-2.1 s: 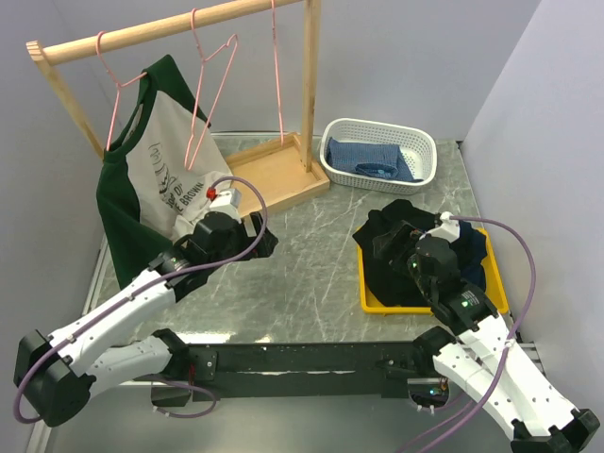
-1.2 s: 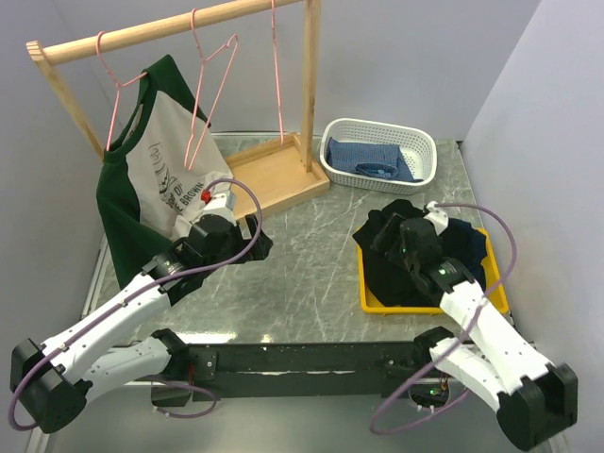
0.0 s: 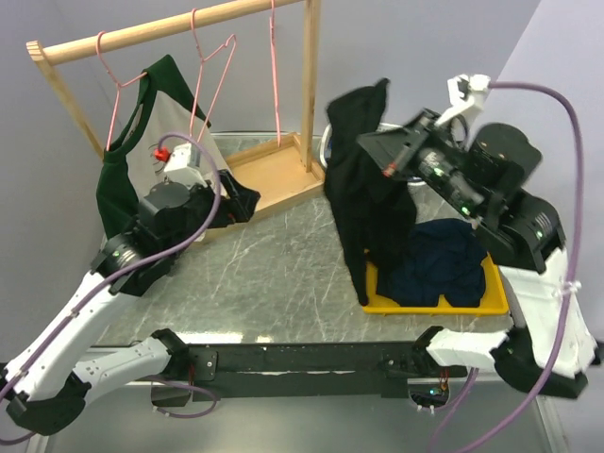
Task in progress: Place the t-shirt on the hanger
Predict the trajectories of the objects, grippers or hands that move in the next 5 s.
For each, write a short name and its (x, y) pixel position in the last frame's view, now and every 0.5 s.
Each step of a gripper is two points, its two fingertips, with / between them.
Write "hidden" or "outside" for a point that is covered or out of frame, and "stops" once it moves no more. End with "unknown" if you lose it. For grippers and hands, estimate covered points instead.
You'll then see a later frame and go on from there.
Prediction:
black t-shirt: (366, 185) (313, 217) (279, 255) (270, 267) (270, 269) (273, 262) (279, 252) (276, 257) (267, 274) (262, 284) (262, 285)
robot's left gripper: (225, 198)/(258, 194) (192, 209)/(225, 201) (248, 233)/(277, 231) (283, 215)/(303, 218) (279, 238)/(281, 238) (262, 212)/(262, 212) (242, 182)/(242, 182) (234, 250)/(234, 250) (222, 282)/(228, 277) (221, 247)/(237, 242) (248, 255)/(264, 255)
robot's right gripper: (361, 137)/(361, 137) (291, 222)/(318, 220) (325, 261)/(342, 262) (312, 260)/(332, 264) (315, 269)/(315, 269) (315, 237)/(315, 237) (313, 172)/(313, 172) (325, 280)/(339, 280) (291, 253)/(312, 250) (299, 290)/(318, 287) (310, 299)/(314, 299)

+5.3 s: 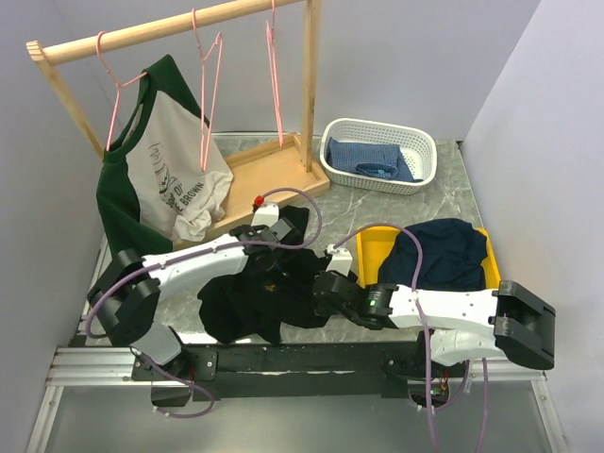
black t-shirt: (262, 285) (265, 261) (267, 238) (276, 241) (286, 246) (290, 246) stops
robot's left gripper: (246, 255)/(261, 256) (240, 245)/(240, 245) (228, 171)/(228, 171) (222, 78)/(222, 78) (250, 199)/(250, 199) (244, 262)/(244, 262) (248, 222)/(248, 222) (241, 238)/(253, 233) (226, 205)/(242, 210) (195, 93)/(222, 89) (198, 99)/(214, 98)
robot's right gripper: (312, 300)/(312, 300) (315, 294)/(315, 294) (319, 192)/(319, 192) (358, 71)/(358, 71) (329, 193)/(329, 193) (313, 259)/(313, 259) (305, 207)/(305, 207) (313, 225)/(313, 225) (314, 223)/(314, 223) (311, 225)/(311, 225) (309, 225)/(309, 225)

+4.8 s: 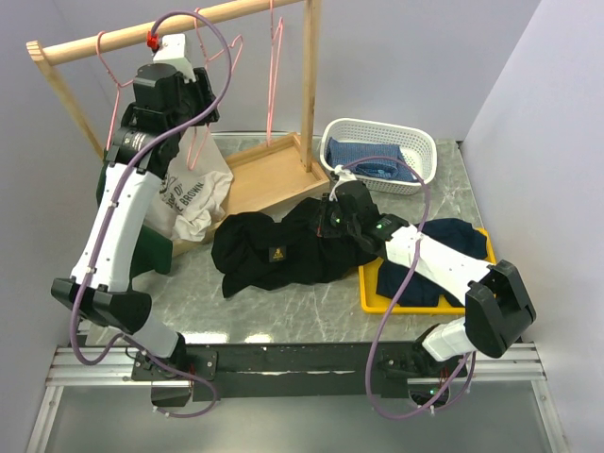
pink wire hanger: (210, 93) (209, 91) (209, 89) (206, 85) (203, 104) (216, 163) (236, 225) (240, 243) (246, 251) (252, 259) (252, 250)
robot's left gripper: (196, 102)/(216, 100) (203, 97)/(215, 97) (211, 90)/(212, 90) (208, 89)/(208, 89) (207, 99)/(207, 99) (208, 165)/(209, 165) (239, 236)/(239, 236) (237, 254)/(237, 254) (245, 264)/(245, 264) (247, 266)/(247, 266) (249, 255)/(249, 255)
robot's right gripper: (309, 225)/(309, 225) (309, 225)/(309, 225) (310, 227)/(310, 227) (311, 225)/(311, 225) (312, 225)/(312, 225) (315, 223)/(315, 223) (324, 222)/(324, 222) (324, 222)/(324, 222) (324, 220)/(324, 220) (319, 216)/(319, 216) (274, 213)/(274, 213)

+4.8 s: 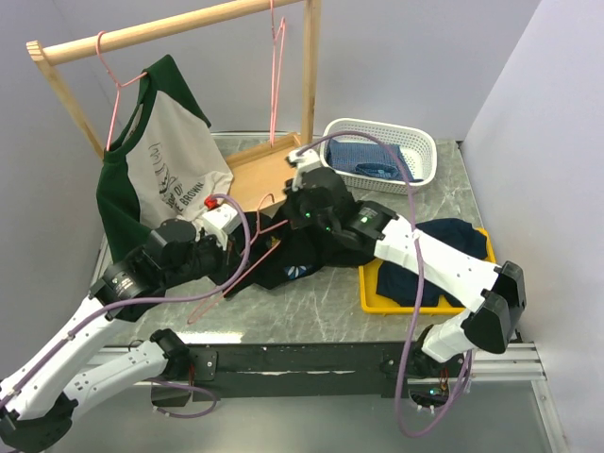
black t-shirt: (292, 243) (285, 242) (276, 232) (281, 219) (280, 216) (278, 213) (276, 211) (273, 214) (270, 217) stops
pink wire hanger: (253, 256) (251, 241) (246, 225) (245, 217) (244, 212) (245, 209) (245, 204) (245, 201) (245, 200) (248, 200) (258, 203)
robot's left gripper: (249, 263)/(249, 263) (248, 246)/(248, 246) (244, 230)/(244, 230) (244, 222)/(244, 223) (245, 219)/(245, 219) (243, 213)/(243, 213) (240, 209)/(240, 209) (245, 203)/(245, 203) (246, 198)/(247, 198) (252, 199)/(252, 199) (257, 203)/(258, 203)
robot's right gripper: (285, 207)/(285, 207) (260, 220)/(260, 220) (257, 234)/(266, 227) (260, 278)/(270, 268) (241, 261)/(253, 252) (245, 261)/(250, 258) (255, 272)/(255, 272) (251, 292)/(251, 292) (245, 295)/(245, 295) stops

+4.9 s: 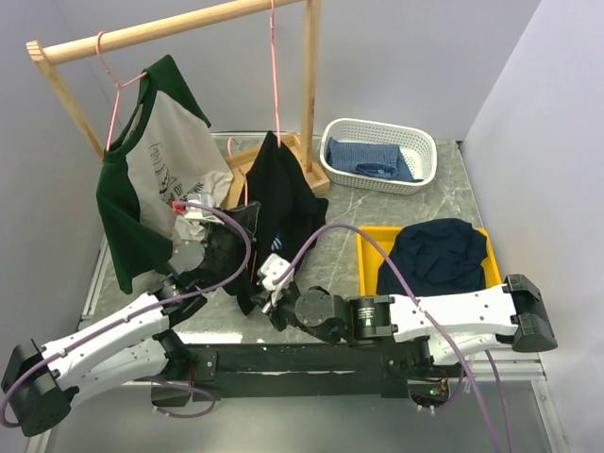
black t-shirt: (271, 219) (273, 225) (270, 232) (260, 242) (255, 246) (253, 248) (257, 249) (261, 253) (261, 262) (263, 264) (266, 264)
pink wire hanger: (254, 202) (273, 207) (279, 198) (272, 195) (266, 192) (262, 189) (264, 190) (268, 193) (270, 204) (275, 205) (279, 204)
robot's left gripper: (256, 201)/(256, 201) (267, 209)/(267, 209) (271, 206)/(271, 206) (267, 199)/(267, 199) (257, 207)/(258, 207) (255, 206)/(255, 206) (255, 209)/(255, 209) (254, 215)/(254, 215) (255, 227)/(256, 228) (261, 225)/(261, 225) (265, 225)/(265, 225)
robot's right gripper: (252, 298)/(252, 298) (254, 270)/(254, 270) (265, 251)/(265, 251) (279, 229)/(280, 228) (296, 239)/(323, 227) (296, 219)/(307, 216) (349, 147)/(349, 147) (330, 173)/(331, 173) (302, 200)/(320, 194) (263, 180)/(281, 176) (256, 155)/(270, 156)

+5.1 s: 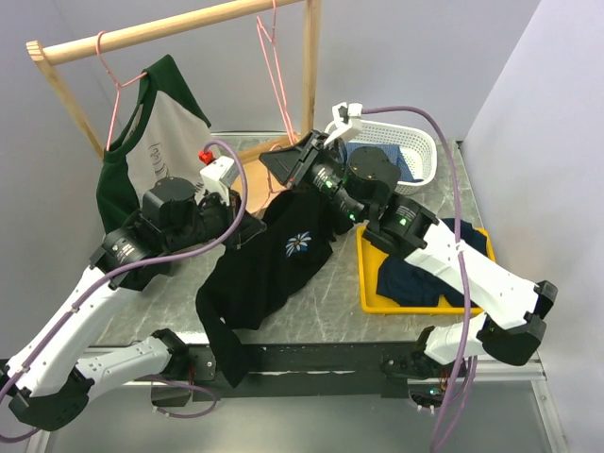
black t-shirt: (266, 264) (267, 266) (268, 268) (269, 263) (269, 260) (266, 259) (260, 260) (251, 246) (243, 226) (235, 218) (233, 217)
pink wire hanger: (278, 204) (282, 204) (279, 209) (279, 204) (277, 200) (273, 199) (255, 201) (230, 183) (206, 159) (194, 142) (195, 141)
robot's left gripper: (265, 225)/(265, 225) (230, 206)/(253, 217) (230, 229)/(246, 235) (225, 238)/(248, 247) (228, 245)/(246, 254) (241, 258)/(246, 260) (236, 253)/(237, 253) (221, 249)/(222, 249) (209, 218)/(210, 218) (199, 202)/(200, 202) (200, 200)/(201, 201)
robot's right gripper: (260, 155)/(263, 155) (262, 161)/(262, 161) (258, 168)/(258, 168) (258, 163)/(258, 163) (255, 160)/(255, 160) (251, 161)/(251, 161) (239, 169)/(258, 164) (271, 201)/(302, 189) (282, 235)/(308, 230) (284, 235)/(309, 237) (282, 251)/(288, 253)

